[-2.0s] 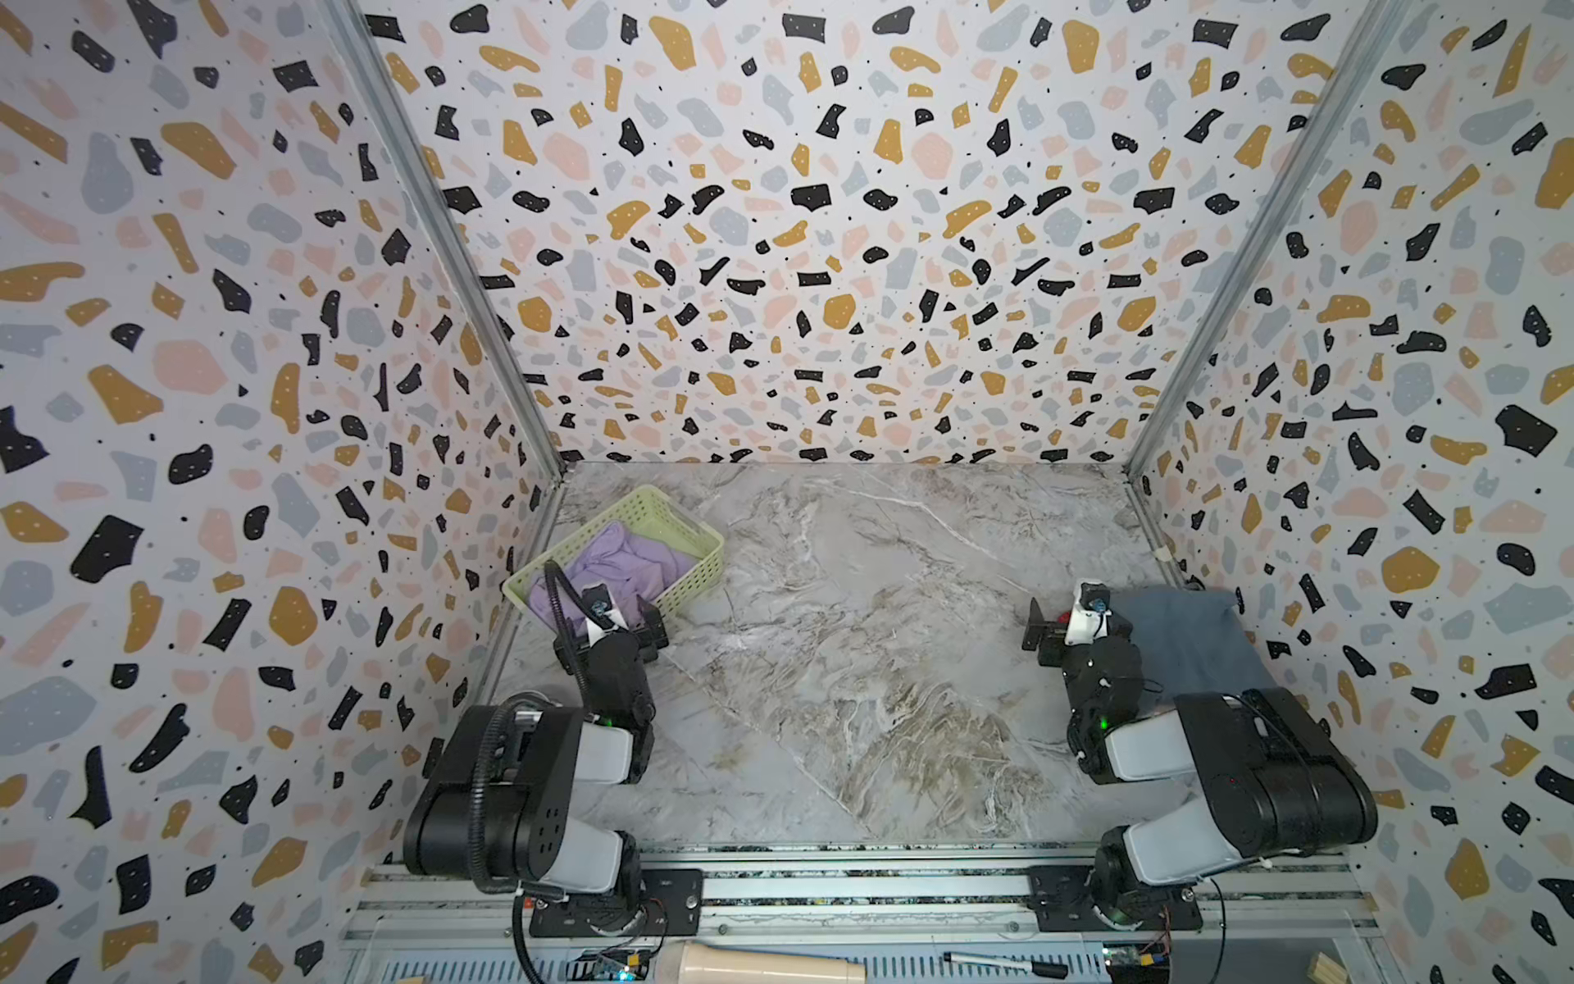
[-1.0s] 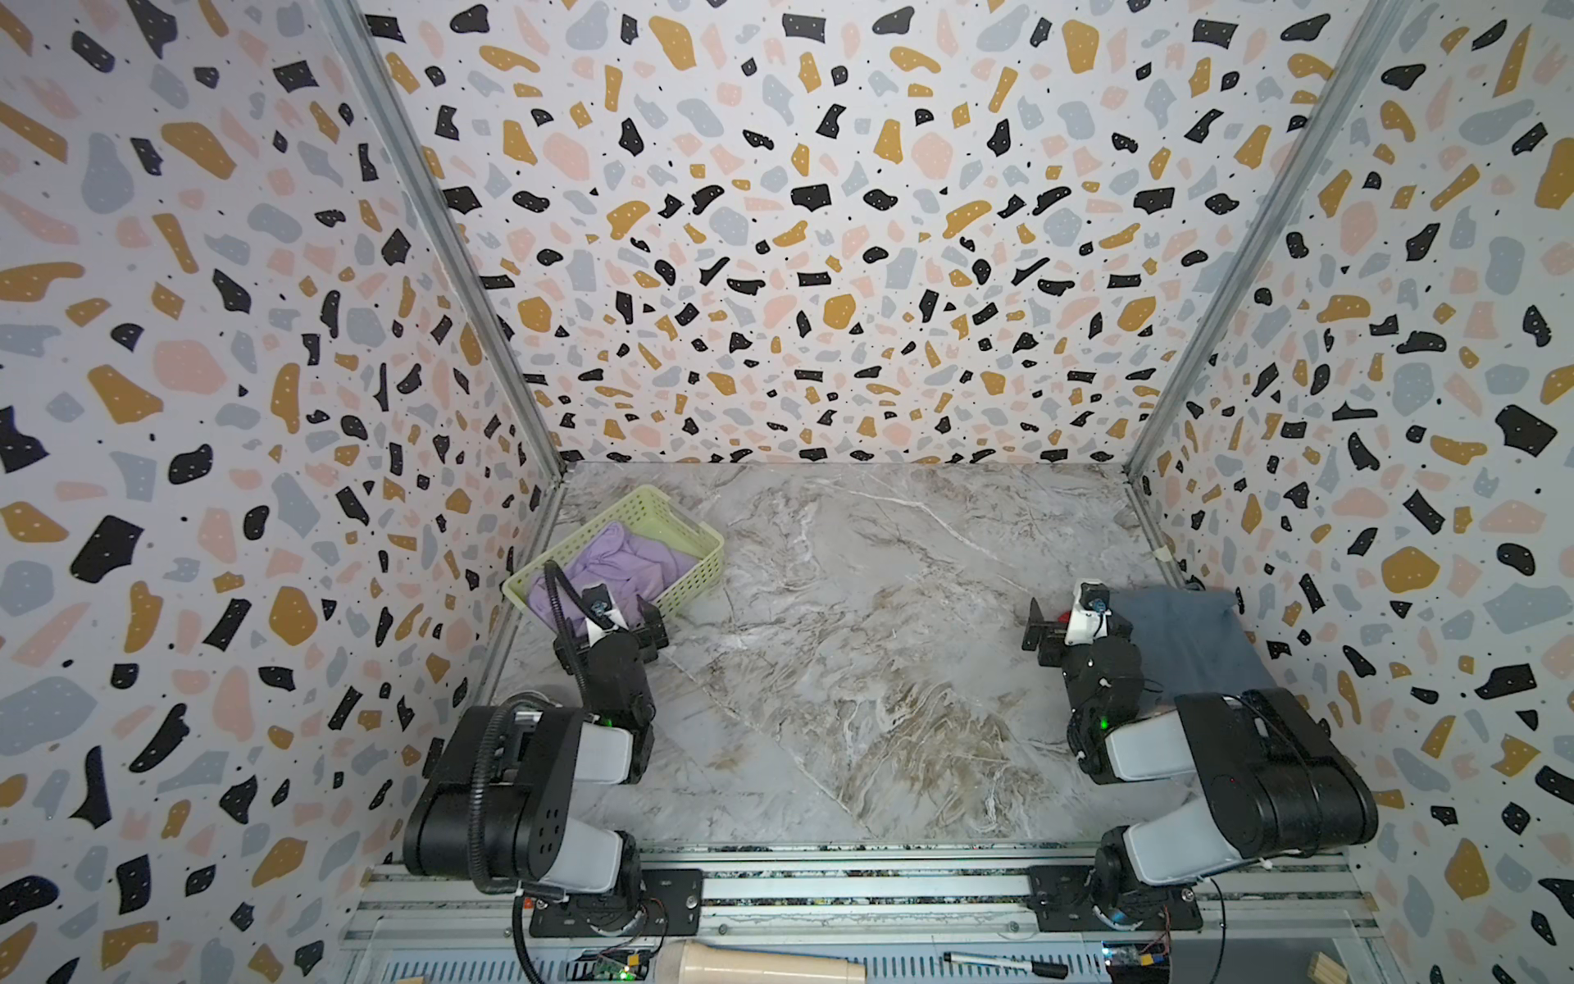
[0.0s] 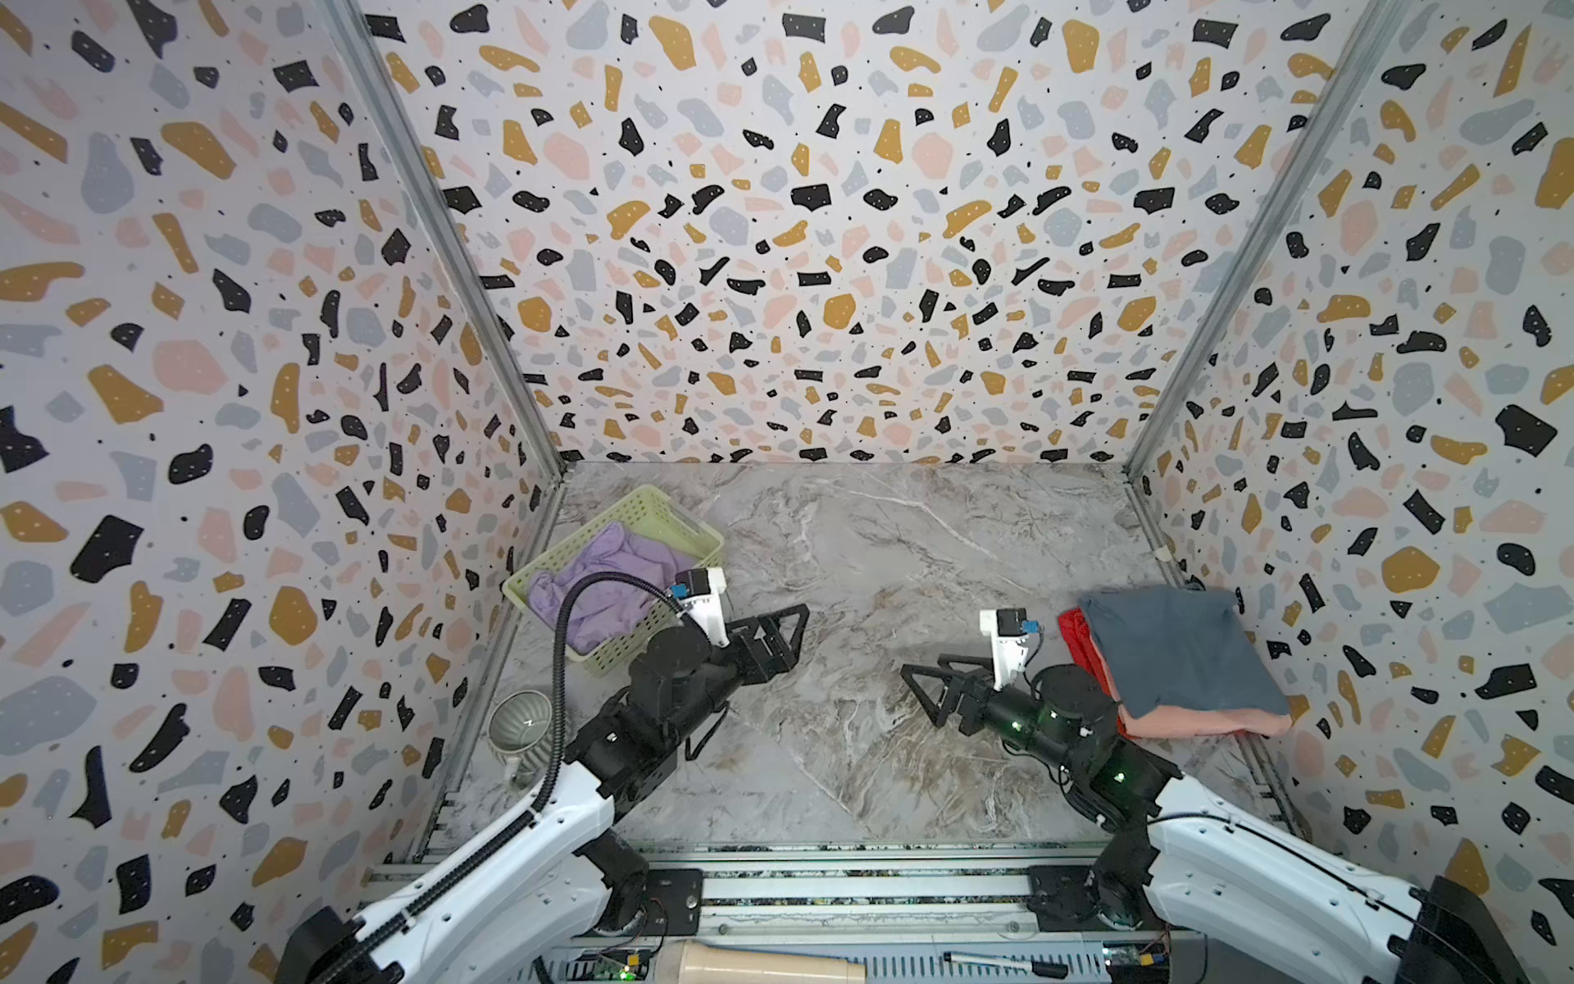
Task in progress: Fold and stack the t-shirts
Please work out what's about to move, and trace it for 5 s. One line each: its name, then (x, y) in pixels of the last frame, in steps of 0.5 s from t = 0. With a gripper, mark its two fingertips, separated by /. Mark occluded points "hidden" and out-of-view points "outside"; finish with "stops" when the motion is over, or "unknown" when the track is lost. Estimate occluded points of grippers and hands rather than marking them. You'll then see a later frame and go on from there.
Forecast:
purple t-shirt: (612, 578) (612, 578) (612, 578) (642, 536) (718, 431) (808, 504) (861, 635) (861, 635) (861, 637) (869, 619) (882, 582)
robot's left gripper: (757, 619)/(802, 608) (641, 551)/(699, 529) (628, 584)/(668, 570) (649, 571)/(650, 571) (650, 388)/(651, 388) (770, 359)/(782, 360) (728, 533)/(782, 525) (829, 602)/(870, 611) (847, 629)/(864, 632) (854, 591)/(854, 591) (730, 490)/(730, 490)
robot's right gripper: (907, 667)/(939, 659) (945, 570)/(995, 569) (945, 573)/(998, 571) (951, 572)/(1006, 572) (960, 567)/(1015, 567) (985, 554)/(1040, 557) (956, 579)/(1006, 577) (893, 649)/(933, 632) (881, 683)/(908, 670) (915, 627)/(916, 627) (1012, 526)/(1017, 525)

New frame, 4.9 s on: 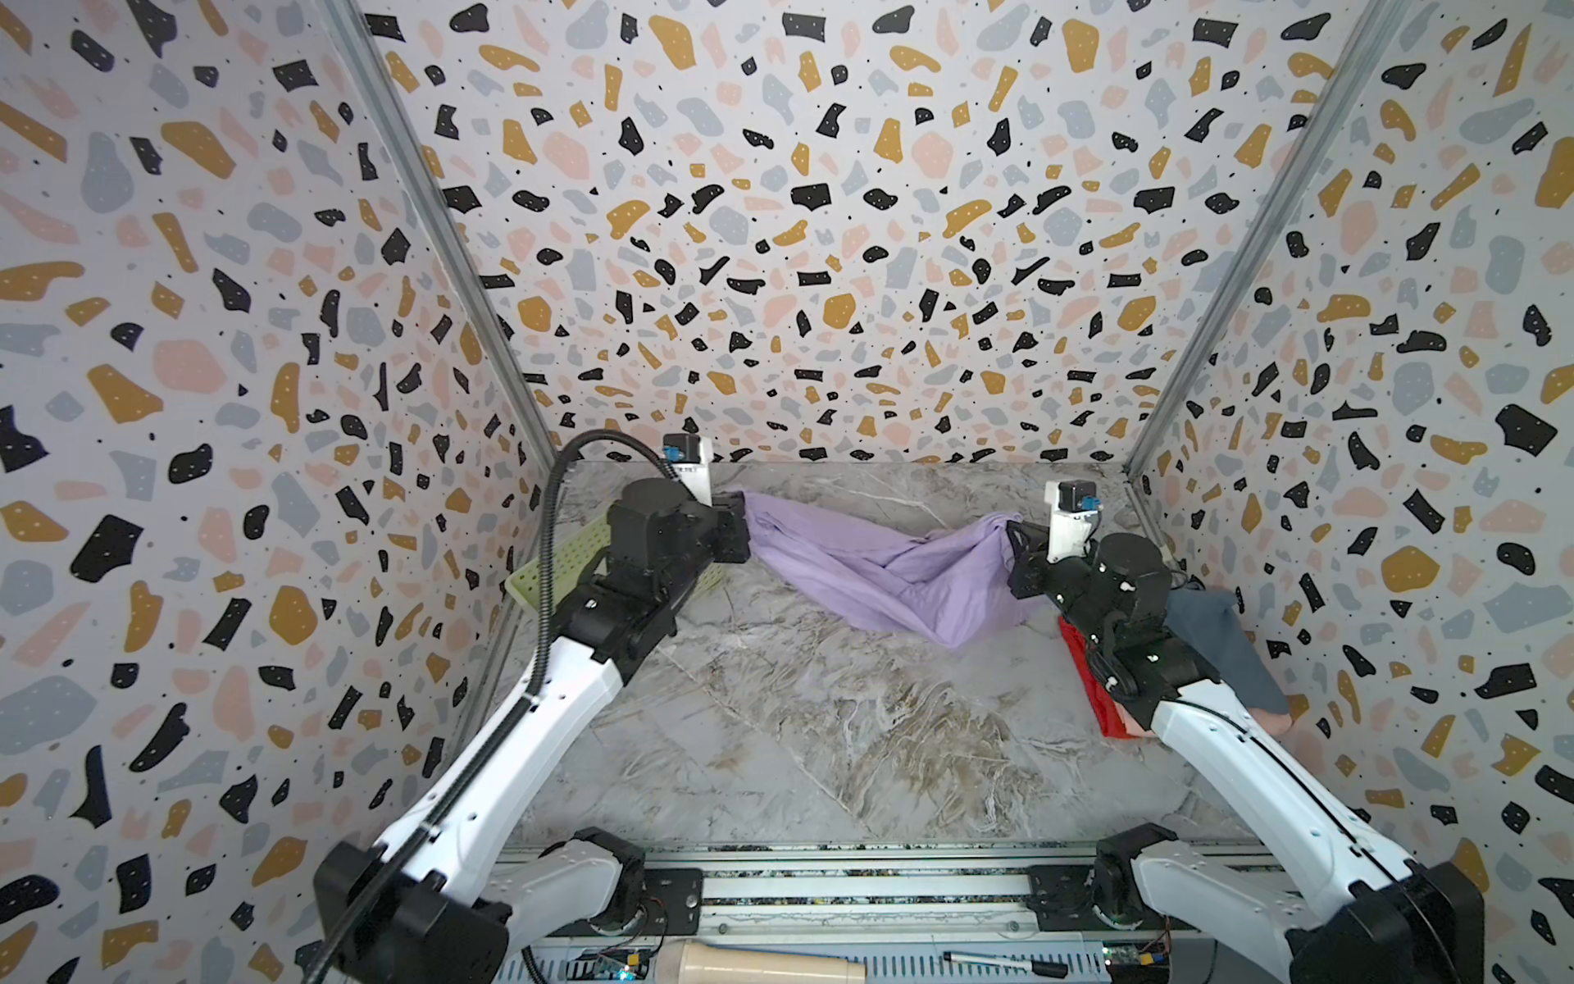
purple t-shirt: (895, 571) (829, 627) (809, 659) (798, 654) (787, 649) (850, 595) (886, 543) (882, 556) (936, 496) (981, 580) (921, 664)
robot's left gripper: (743, 498)/(743, 498) (712, 498)/(712, 498) (663, 571)/(729, 561) (773, 625)/(812, 626) (794, 619)/(794, 619) (759, 504)/(759, 504) (657, 449)/(657, 449) (677, 440)/(677, 440) (676, 449)/(676, 449) (700, 449)/(700, 449) (774, 517)/(774, 517)
robot's right gripper: (1006, 525)/(1009, 525) (1055, 498)/(1059, 498) (946, 589)/(978, 581) (904, 638)/(931, 629) (909, 623)/(909, 623) (976, 508)/(977, 508) (1144, 396)/(1144, 396) (1147, 357)/(1147, 356) (1236, 292)/(1237, 292) (1225, 261)/(1225, 260) (985, 448)/(986, 448)

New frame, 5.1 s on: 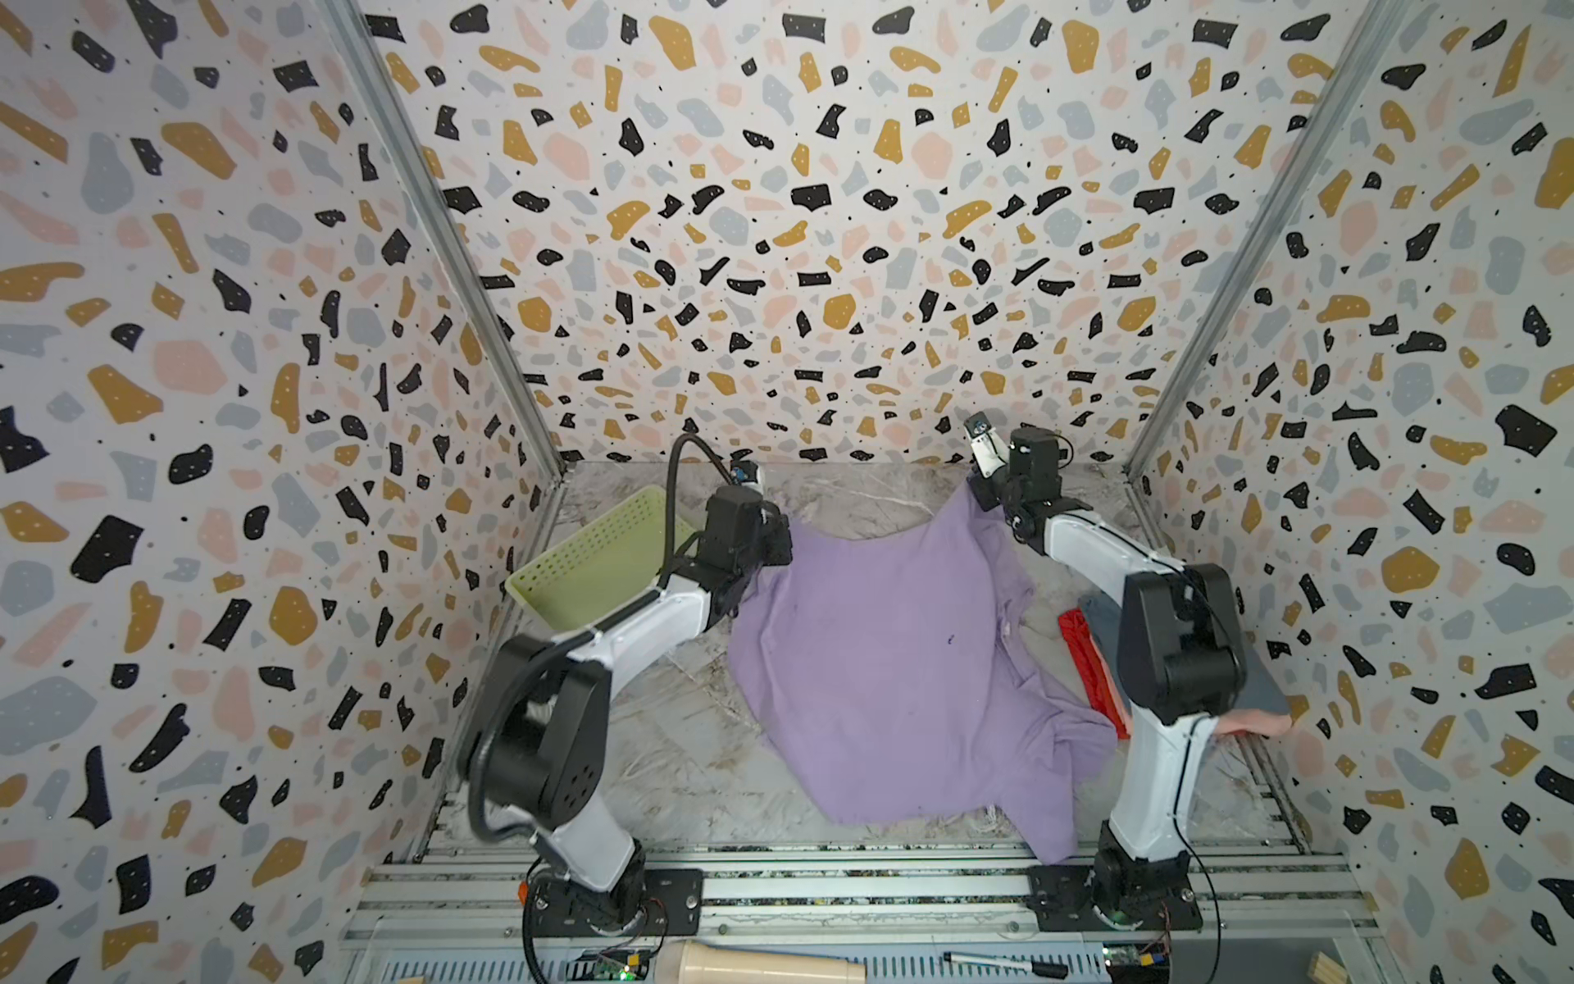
purple t-shirt: (910, 674) (905, 669) (905, 669) (900, 667) (900, 667) (902, 665) (900, 608) (895, 603) stops
light green plastic basket: (617, 571) (617, 571) (617, 571) (594, 560) stops
robot's left gripper: (775, 521)/(775, 521) (760, 516)/(790, 513) (761, 572)/(792, 566) (703, 544)/(732, 535) (744, 565)/(775, 560) (764, 632)/(793, 626) (769, 576)/(795, 570) (738, 596)/(764, 592) (743, 670)/(767, 667) (770, 657)/(771, 657) (713, 649)/(713, 649)
robot's right gripper: (975, 460)/(986, 455) (965, 462)/(1008, 450) (942, 571)/(975, 573) (932, 566)/(963, 570) (916, 545)/(947, 544) (924, 615)/(958, 614) (914, 550)/(942, 552) (946, 546)/(981, 547) (980, 629)/(1019, 638) (991, 671)/(1033, 687) (1017, 697)/(1062, 719)

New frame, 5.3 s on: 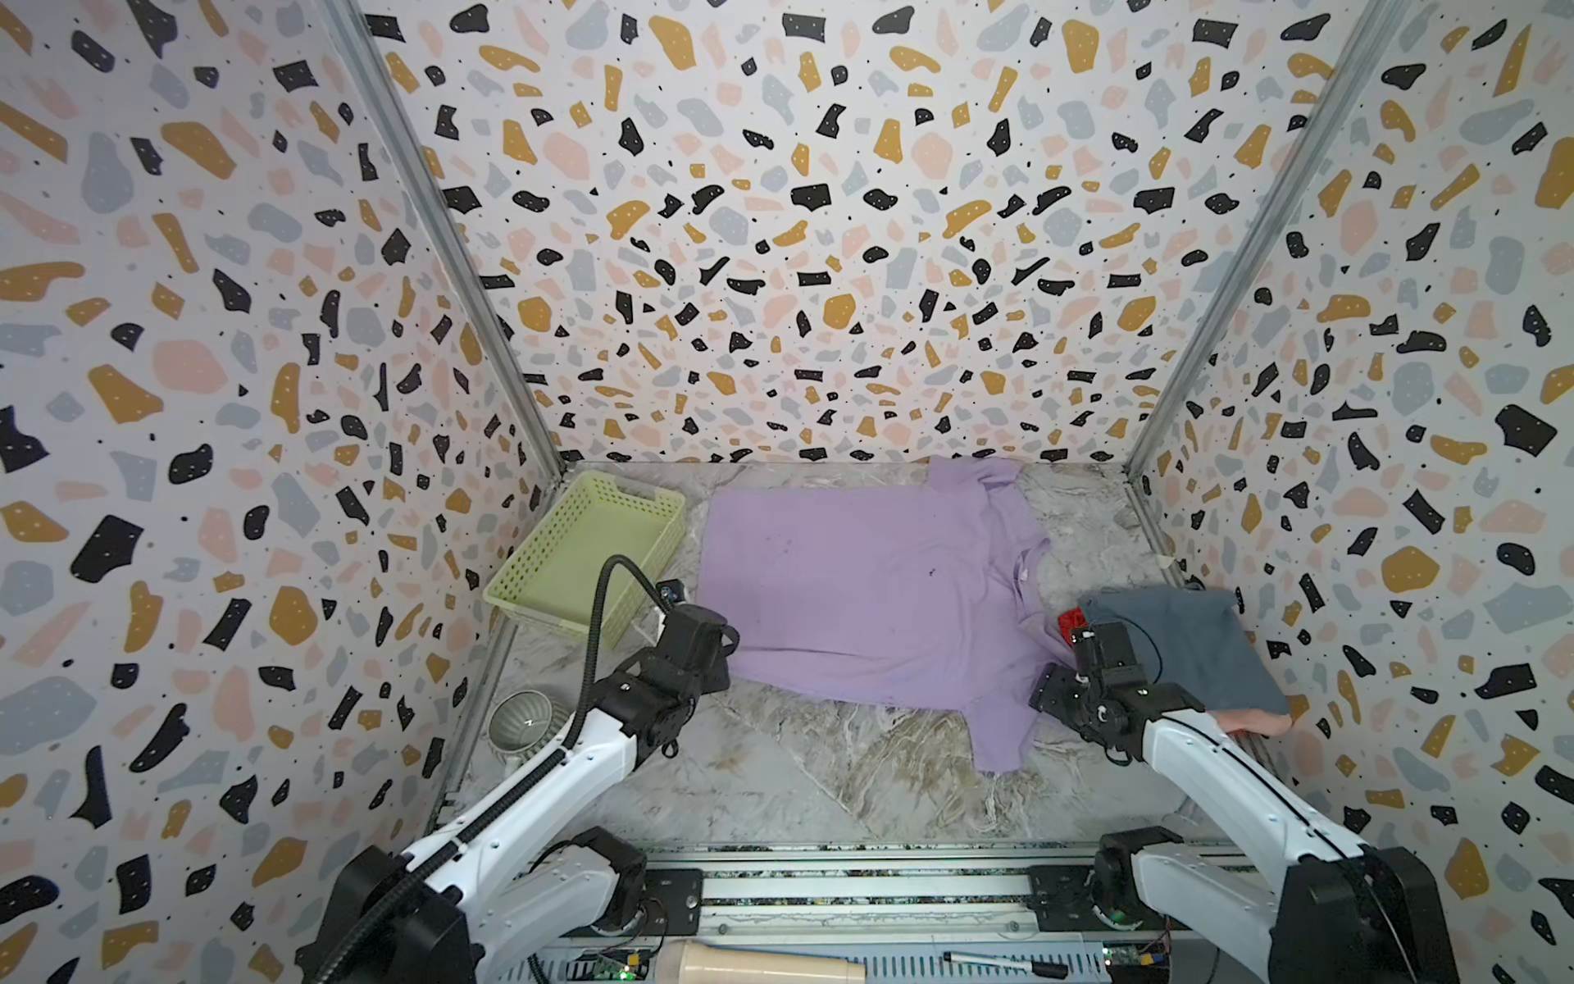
purple t-shirt: (888, 598) (888, 596) (888, 595) (888, 595) (888, 592) (881, 583) (878, 581) (878, 581) (878, 581) (892, 567) (935, 577)
robot's left gripper: (696, 651)/(696, 651) (702, 635)/(702, 635) (708, 630)/(708, 630) (713, 630)/(713, 630) (706, 625)/(706, 625) (707, 603)/(707, 603) (718, 611)/(718, 611) (726, 606)/(726, 606) (724, 600)/(724, 600) (707, 589)/(707, 589) (702, 521)/(702, 521)
robot's right gripper: (1039, 689)/(1080, 713) (956, 609)/(989, 622) (1027, 632)/(1063, 648) (1041, 695)/(1076, 714) (1050, 668)/(1050, 668) (973, 568)/(1000, 573) (1025, 586)/(1060, 594) (1025, 626)/(1055, 637) (1038, 633)/(1038, 633) (1096, 577)/(1096, 577) (1207, 425)/(1207, 425)

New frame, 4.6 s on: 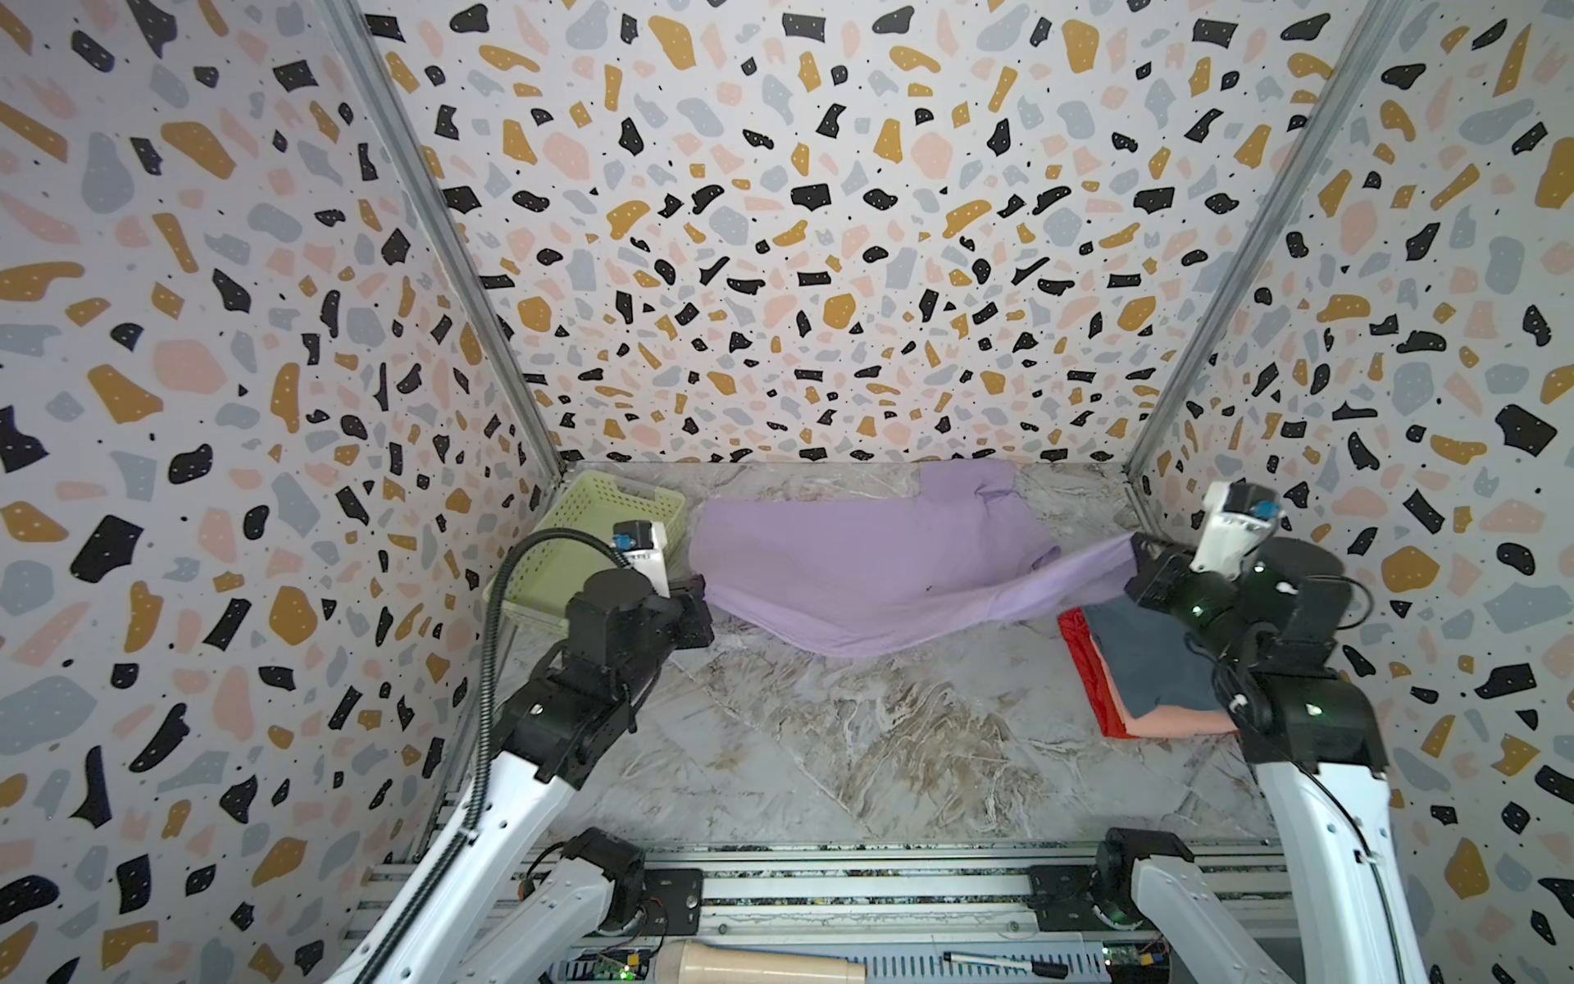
purple t-shirt: (895, 563) (944, 581) (928, 437) (944, 501) (894, 585) (880, 600) (888, 635) (883, 649) stops
robot's left gripper: (699, 580)/(700, 580) (725, 511)/(725, 511) (725, 344)/(725, 344) (672, 423)/(672, 423) (691, 659)/(691, 659) (680, 678)/(680, 678) (656, 668)/(659, 666) (672, 641)/(697, 628) (741, 577)/(770, 567) (765, 526)/(790, 518) (741, 561)/(766, 550)
robot's right gripper: (1134, 538)/(1134, 538) (1162, 401)/(1162, 401) (1112, 280)/(1112, 280) (1192, 401)/(1192, 401) (1079, 644)/(1079, 644) (1072, 659)/(1072, 659) (1112, 637)/(1146, 654) (1013, 641)/(1036, 651) (975, 542)/(998, 550) (977, 511)/(995, 522) (964, 543)/(983, 553)

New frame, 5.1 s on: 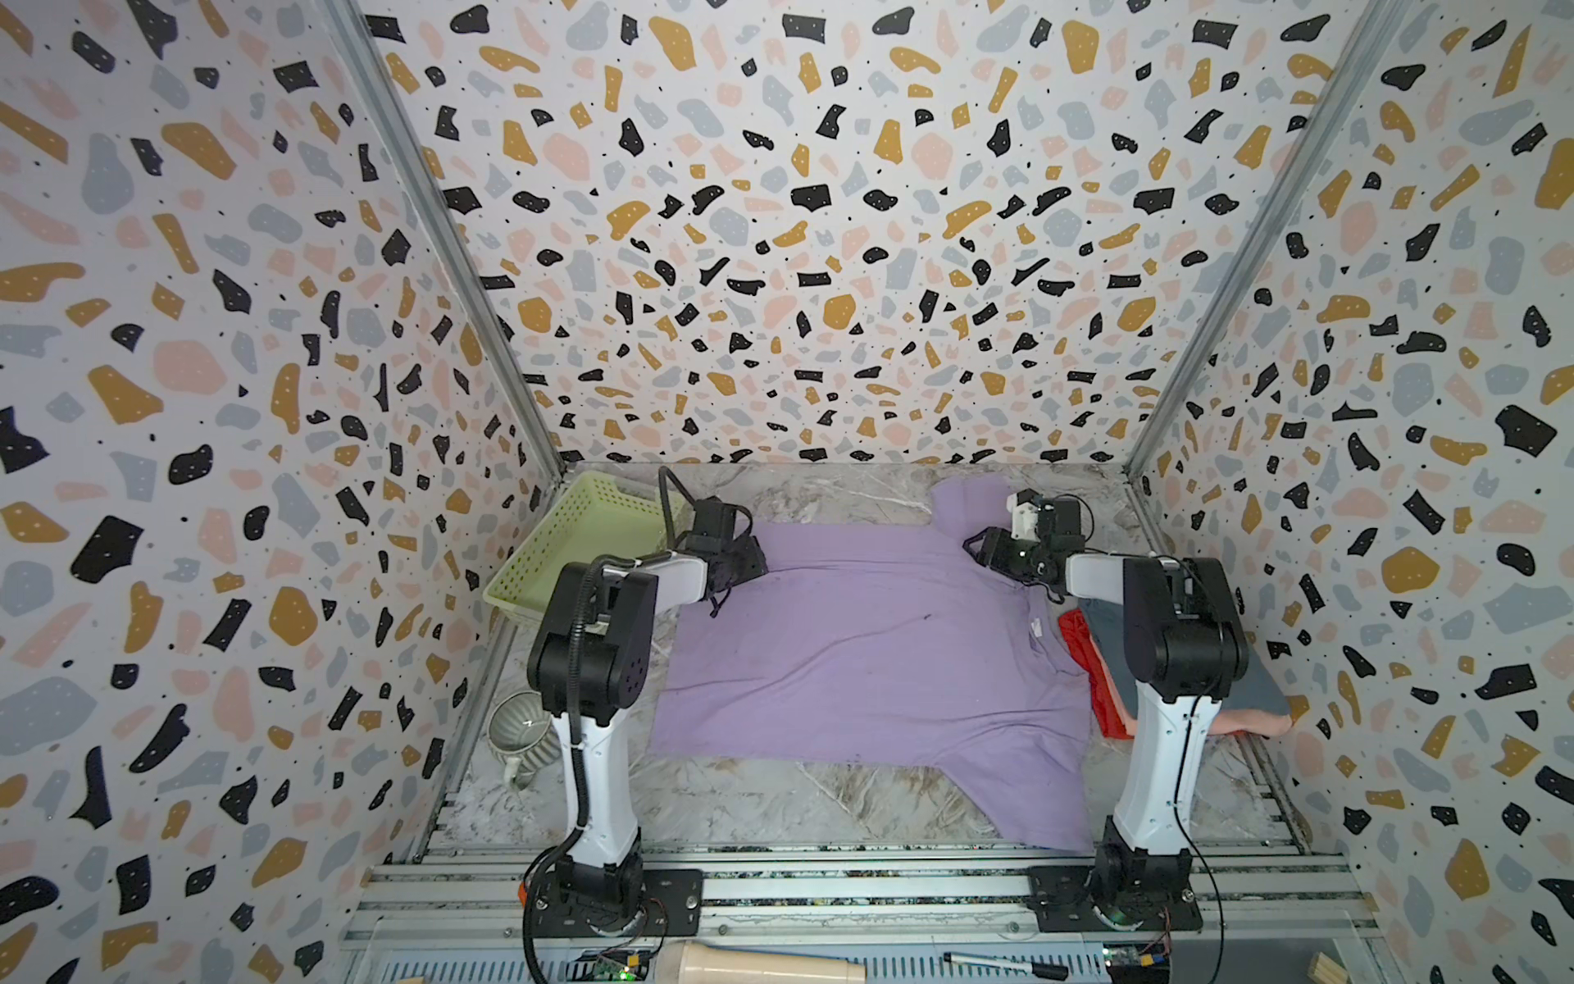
robot's left gripper: (738, 566)/(764, 556) (713, 495)/(742, 486) (707, 518)/(733, 510) (723, 513)/(723, 513) (727, 519)/(727, 519) (730, 519)/(730, 519) (726, 500)/(726, 500) (721, 486)/(721, 486) (695, 500)/(695, 500) (626, 544)/(660, 530) (704, 597)/(733, 587)
robot's right gripper: (964, 543)/(983, 553) (989, 470)/(1015, 480) (986, 465)/(1014, 471) (979, 471)/(1007, 477) (971, 478)/(993, 481) (979, 482)/(979, 482) (1010, 407)/(1010, 407) (1011, 409)/(1011, 409) (1037, 469)/(1037, 469) (1080, 526)/(1123, 533) (992, 586)/(1021, 593)

